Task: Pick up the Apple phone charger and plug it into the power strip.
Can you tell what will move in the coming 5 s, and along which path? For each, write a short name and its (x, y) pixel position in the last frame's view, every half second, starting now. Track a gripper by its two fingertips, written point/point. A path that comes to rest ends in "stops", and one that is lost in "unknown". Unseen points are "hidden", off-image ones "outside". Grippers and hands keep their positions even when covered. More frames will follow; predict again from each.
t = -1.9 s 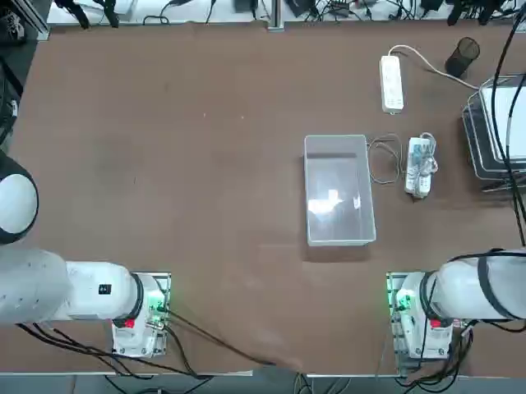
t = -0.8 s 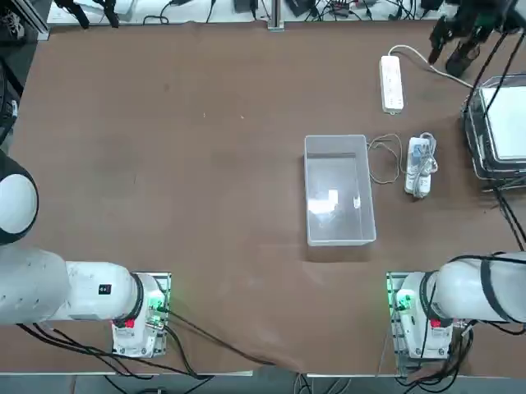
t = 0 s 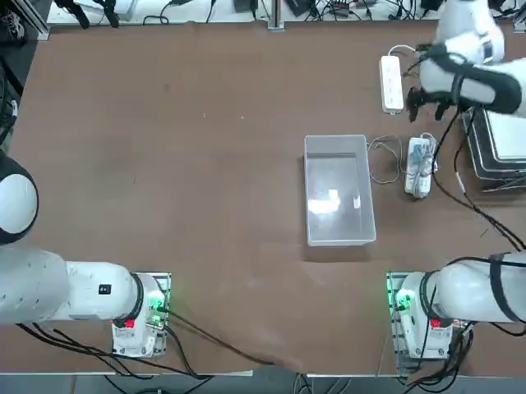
small phone charger with white cable: (418, 151) (418, 151) (418, 151) (418, 151) (419, 151) (419, 153) (419, 154) (420, 150) (418, 122) (412, 108) (404, 98)
right gripper: (412, 121)/(438, 120) (409, 140)/(434, 138) (405, 146)/(428, 147) (408, 152)/(429, 151) (411, 155)/(428, 155) (412, 155)/(426, 156) (412, 155)/(425, 155) (413, 151)/(427, 151) (411, 122)/(425, 122) (405, 108)/(418, 108) (398, 98)/(410, 98)

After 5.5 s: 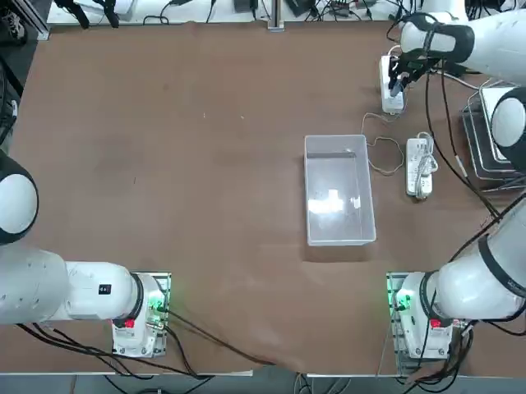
right gripper: (390, 89)/(403, 89) (389, 91)/(401, 91) (388, 94)/(400, 94) (389, 95)/(401, 94) (389, 96)/(402, 95) (389, 96)/(402, 96) (389, 97)/(402, 97) (389, 97)/(402, 97) (386, 93)/(404, 95) (395, 72)/(417, 74) (408, 46)/(432, 48)

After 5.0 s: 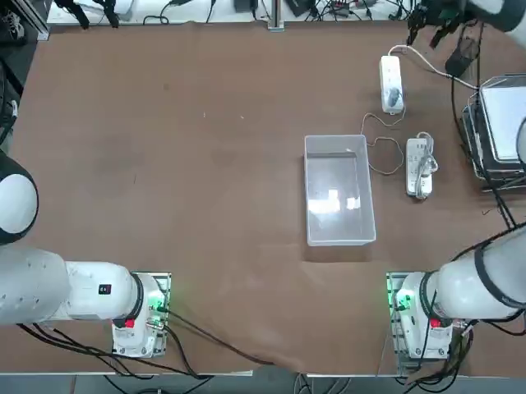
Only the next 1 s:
right gripper: (408, 46)/(432, 48) (431, 29)/(459, 29) (451, 23)/(482, 23)

